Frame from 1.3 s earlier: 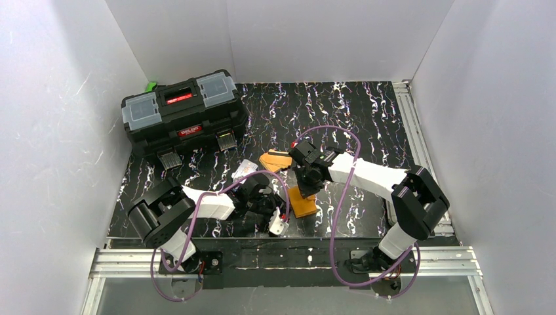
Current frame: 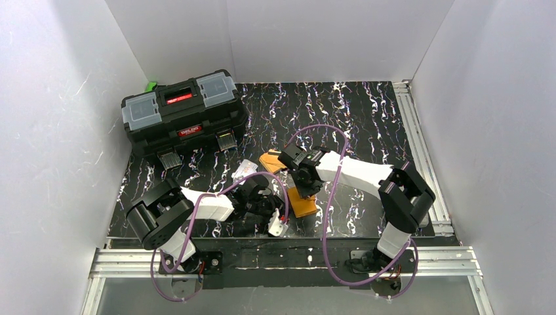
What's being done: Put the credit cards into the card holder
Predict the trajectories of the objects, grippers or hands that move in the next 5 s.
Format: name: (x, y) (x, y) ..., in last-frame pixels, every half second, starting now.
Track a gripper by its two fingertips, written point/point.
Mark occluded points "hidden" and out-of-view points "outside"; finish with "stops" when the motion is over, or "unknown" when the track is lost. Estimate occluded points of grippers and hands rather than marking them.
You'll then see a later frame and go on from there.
robot's left gripper: (291, 210)/(290, 212) (291, 210)/(290, 212) (291, 211)/(290, 212) (291, 211)/(290, 213) (291, 212)/(290, 213) (291, 212)/(290, 214) (291, 212)/(290, 214) (291, 212)/(290, 214) (291, 212)/(290, 214) (287, 209)/(286, 211) (274, 171)/(274, 185)
robot's right gripper: (305, 197)/(310, 195) (304, 198)/(310, 196) (306, 199)/(309, 197) (308, 197)/(308, 197) (306, 196)/(306, 196) (304, 198)/(304, 198) (303, 199)/(303, 199) (303, 199)/(303, 199) (298, 201)/(298, 201) (290, 203)/(300, 199) (295, 185)/(318, 184)

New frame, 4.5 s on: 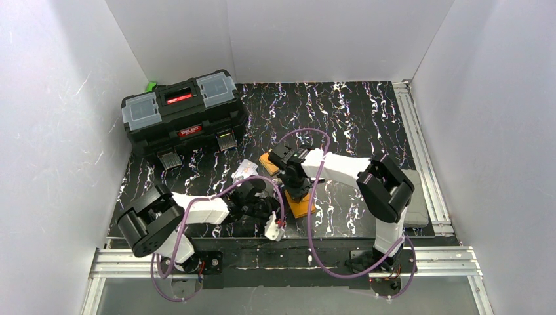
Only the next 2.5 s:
robot's left gripper: (289, 213)/(288, 215) (283, 195)/(282, 200) (241, 137)/(255, 157) (190, 164)/(212, 167) (201, 165)/(220, 167) (203, 166)/(222, 170)
robot's right gripper: (296, 202)/(299, 201) (292, 191)/(310, 187) (305, 169)/(328, 170) (358, 164)/(383, 172) (381, 160)/(404, 172) (367, 153)/(391, 158)

